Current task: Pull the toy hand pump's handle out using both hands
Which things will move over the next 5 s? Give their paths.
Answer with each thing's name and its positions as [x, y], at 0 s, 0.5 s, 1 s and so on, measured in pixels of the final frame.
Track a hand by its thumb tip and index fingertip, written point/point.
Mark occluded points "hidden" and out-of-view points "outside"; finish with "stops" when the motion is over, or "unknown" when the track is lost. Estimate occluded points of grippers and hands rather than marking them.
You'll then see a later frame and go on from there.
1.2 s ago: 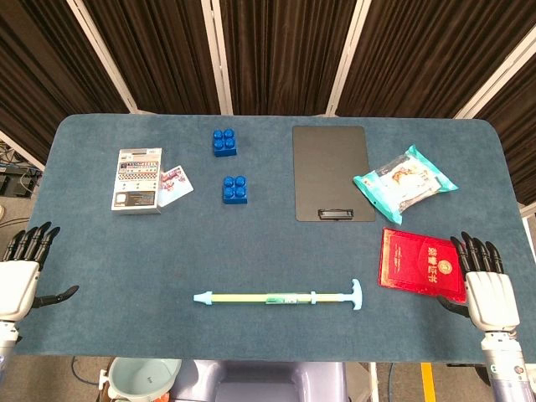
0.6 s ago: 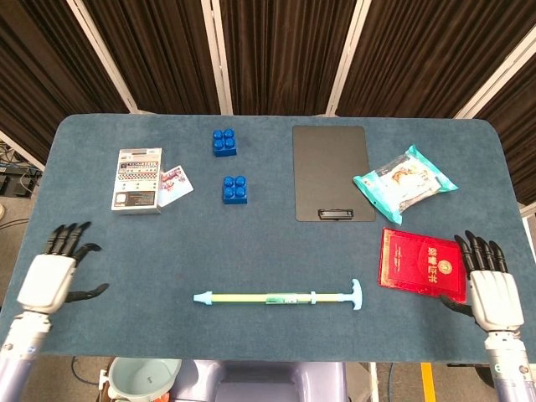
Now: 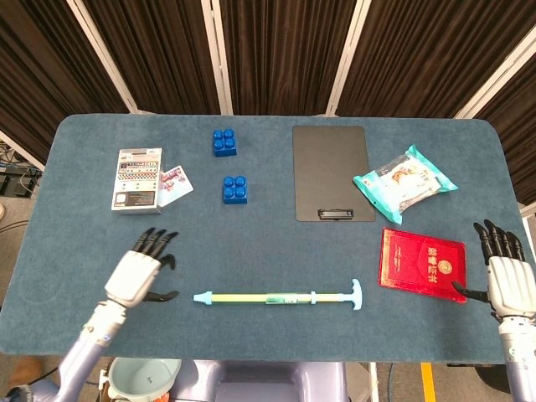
blue and yellow toy hand pump: [279, 297] [279, 297] [284, 297] [284, 299] [281, 279] [280, 272] [282, 273] [285, 277] [290, 278] [293, 277] [296, 278]
left robot hand: [178, 292]/[173, 268] [207, 307]/[207, 281] [224, 306]/[224, 283] [229, 308]/[224, 291] [229, 301]/[220, 288] [230, 294]/[219, 282] [229, 296]/[219, 284] [233, 298]/[222, 286] [238, 298]/[228, 285] [241, 293]/[231, 280] [243, 291]/[233, 277]
right robot hand: [452, 282]/[474, 223] [453, 283]/[474, 224] [456, 284]/[477, 224] [461, 283]/[483, 224] [460, 285]/[482, 224] [426, 285]/[435, 244] [383, 285]/[385, 258] [361, 287]/[362, 259] [353, 287]/[352, 256] [351, 287]/[350, 260] [356, 281]/[357, 266]

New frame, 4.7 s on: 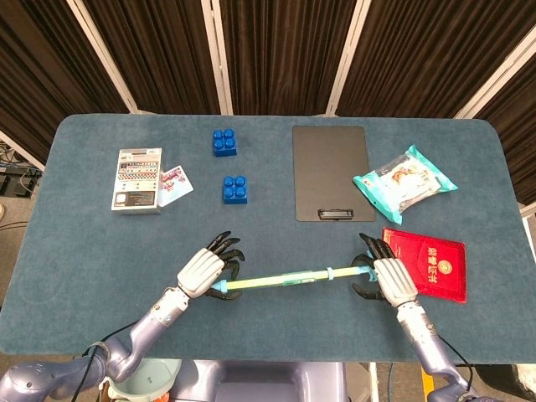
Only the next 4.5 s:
blue and yellow toy hand pump: [294, 279] [297, 278] [300, 268] [298, 262] [299, 258] [304, 256] [308, 254] [314, 252] [330, 255] [326, 259]
left robot hand: [242, 292]/[233, 279] [243, 290]/[234, 276] [231, 281]/[221, 266] [215, 277]/[204, 263] [203, 277]/[192, 262] [198, 282]/[186, 267] [196, 286]/[184, 271] [193, 282]/[183, 265] [177, 268]/[177, 243] [160, 262]/[159, 226]
right robot hand: [353, 284]/[352, 265] [358, 279]/[360, 267] [375, 269]/[378, 255] [392, 259]/[395, 247] [408, 250]/[412, 238] [423, 241]/[427, 228] [433, 235]/[436, 221] [435, 237]/[439, 224] [438, 254]/[444, 236] [433, 280]/[437, 243]

